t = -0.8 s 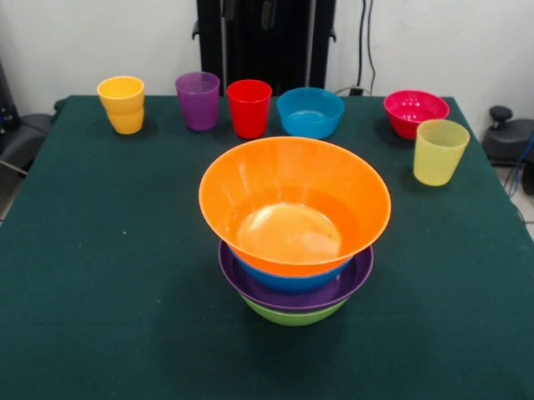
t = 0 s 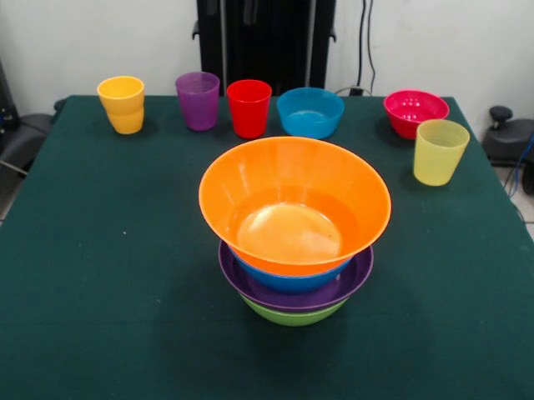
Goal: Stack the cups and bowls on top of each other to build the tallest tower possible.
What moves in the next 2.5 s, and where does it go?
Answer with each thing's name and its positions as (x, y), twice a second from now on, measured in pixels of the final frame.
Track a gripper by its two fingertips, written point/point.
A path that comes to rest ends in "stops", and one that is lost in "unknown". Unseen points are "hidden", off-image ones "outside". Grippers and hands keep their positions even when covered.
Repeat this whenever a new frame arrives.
gripper: (247, 23)/(218, 16) (252, 31)/(223, 25) (252, 35)/(224, 29) (252, 35)/(223, 29) (252, 58)/(224, 54) (259, 108)/(233, 106)

